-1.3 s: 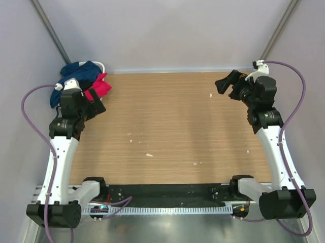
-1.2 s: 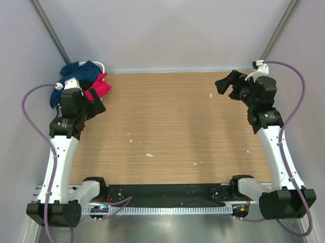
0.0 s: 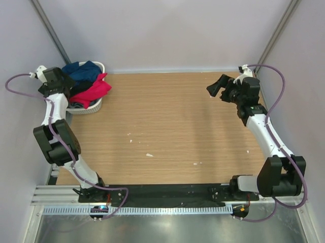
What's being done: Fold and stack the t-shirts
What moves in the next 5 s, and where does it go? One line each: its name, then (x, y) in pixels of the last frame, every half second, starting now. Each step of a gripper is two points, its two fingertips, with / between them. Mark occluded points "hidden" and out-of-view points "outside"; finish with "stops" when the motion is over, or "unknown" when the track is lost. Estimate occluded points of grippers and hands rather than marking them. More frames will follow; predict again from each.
blue Mickey Mouse t-shirt: (74, 81) (74, 81) (74, 81) (75, 80) (89, 69) (122, 93) (153, 120) (169, 133) stops
robot's left gripper: (60, 94)/(70, 81) (71, 78)/(83, 67) (75, 80)/(85, 70) (80, 76)/(80, 76) (98, 42)/(98, 42) (147, 59)/(147, 59) (146, 127)/(146, 127) (126, 118)/(129, 117) (121, 138)/(132, 131) (125, 142)/(135, 136) (131, 131)/(131, 131)
robot's right gripper: (208, 88)/(222, 91) (207, 89)/(221, 93) (206, 94)/(219, 98) (207, 95)/(221, 99) (221, 93)/(237, 100) (232, 98)/(249, 107) (205, 115)/(221, 119) (175, 132)/(191, 127) (172, 142)/(188, 137) (173, 144)/(187, 141) (182, 144)/(182, 144)

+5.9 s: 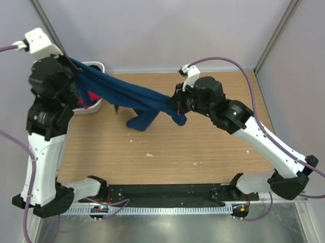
blue Mickey Mouse t-shirt: (124, 96) (136, 117) (169, 131) (177, 132) (177, 132) (178, 131) (179, 131) (179, 132) (173, 138) (170, 143) (169, 145)
robot's left gripper: (62, 58)/(62, 58) (141, 68)/(141, 68) (164, 89)/(181, 93) (112, 134)/(127, 125) (116, 144)/(127, 133) (118, 144)/(128, 134) (123, 142)/(130, 134) (128, 133)/(128, 133) (114, 129)/(114, 129) (106, 147)/(106, 147) (110, 148)/(110, 148)
robot's right gripper: (168, 102)/(168, 102) (180, 136)/(180, 136) (199, 140)/(216, 143) (177, 104)/(192, 103) (177, 100)/(186, 97) (192, 100)/(192, 100) (195, 93)/(195, 93) (200, 94)/(200, 94) (211, 102)/(211, 102) (212, 131)/(218, 132) (192, 98)/(202, 100)

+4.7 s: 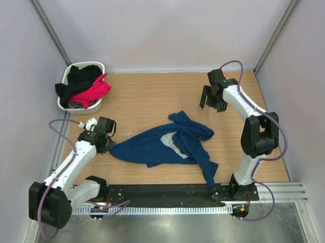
blue Mickey Mouse t-shirt: (169, 145) (169, 145) (169, 145) (169, 145) (165, 137) (159, 104) (156, 87) (149, 128) (164, 135) (171, 136) (171, 128)
robot's left gripper: (109, 147)/(109, 147) (111, 147)/(111, 147) (112, 148)/(112, 148) (112, 148)/(112, 148) (109, 139)/(109, 139) (95, 76)/(95, 76) (50, 77)/(50, 77) (20, 85)/(20, 85) (110, 87)/(110, 87) (124, 86)/(124, 86) (124, 83)/(124, 83)
robot's right gripper: (203, 108)/(217, 111) (183, 105)/(193, 106) (177, 111)/(185, 110) (180, 112)/(185, 111) (185, 109)/(185, 109) (212, 39)/(212, 39) (268, 28)/(268, 28) (313, 33)/(313, 33) (240, 65)/(240, 65) (223, 85)/(223, 85) (219, 67)/(219, 67)

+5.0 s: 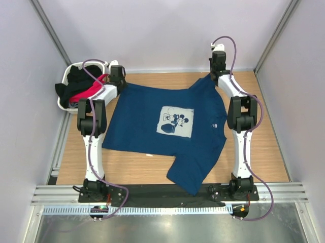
blue Mickey Mouse t-shirt: (171, 127) (171, 127) (171, 127) (171, 127) (171, 127) (172, 129) (175, 133) stops
robot's left gripper: (124, 83)/(124, 83) (120, 81)/(134, 76) (128, 95)/(144, 89) (124, 135)/(133, 129) (131, 137)/(134, 135) (134, 139)/(138, 137) (139, 155)/(144, 153) (132, 126)/(147, 121) (148, 115)/(162, 112) (146, 120)/(159, 117) (141, 122)/(155, 119)
robot's right gripper: (218, 67)/(218, 67) (207, 71)/(221, 70) (204, 86)/(221, 90) (202, 119)/(215, 124) (198, 128)/(208, 131) (205, 132)/(215, 135) (210, 134)/(220, 138) (207, 89)/(221, 93) (197, 82)/(206, 85) (186, 75)/(195, 77) (186, 80)/(193, 81)

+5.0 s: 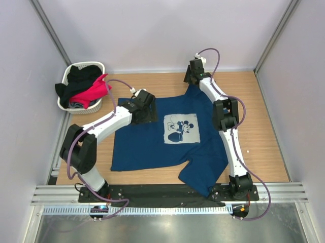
blue Mickey Mouse t-shirt: (177, 135) (177, 135) (176, 134) (176, 134) (176, 134) (176, 134) (176, 136) (176, 142) stops
robot's left gripper: (141, 122)/(155, 119) (139, 125)/(153, 123) (136, 128)/(150, 125) (132, 125)/(146, 121) (136, 123)/(148, 119) (141, 132)/(147, 130) (146, 140)/(151, 138) (143, 151)/(150, 149) (120, 125)/(132, 117) (110, 124)/(118, 117) (112, 122)/(118, 117)
robot's right gripper: (186, 79)/(192, 81) (186, 80)/(190, 81) (180, 81)/(181, 81) (172, 81)/(180, 81) (188, 76)/(205, 78) (199, 117)/(214, 120) (206, 133)/(222, 137) (208, 141)/(222, 146) (202, 91)/(219, 96) (196, 84)/(211, 86) (196, 78)/(211, 80)

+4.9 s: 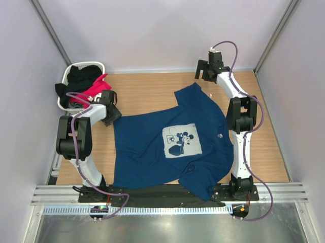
blue Mickey Mouse t-shirt: (176, 144) (176, 144) (176, 144) (176, 144) (176, 144) (176, 144) (176, 144) (176, 134) (175, 122) stops
robot's left gripper: (112, 123)/(118, 117) (116, 116)/(116, 115) (116, 115)/(116, 115) (116, 115)/(116, 115) (117, 114)/(117, 114) (117, 114)/(117, 114) (118, 114)/(118, 114) (119, 104)/(119, 104) (117, 88)/(117, 88) stops
robot's right gripper: (196, 77)/(211, 79) (196, 80)/(210, 81) (194, 80)/(206, 81) (193, 82)/(202, 82) (193, 84)/(201, 85) (190, 84)/(197, 84) (194, 84)/(194, 84) (196, 68)/(196, 68) (205, 51)/(205, 51) (206, 56)/(206, 56) (207, 61)/(207, 61)

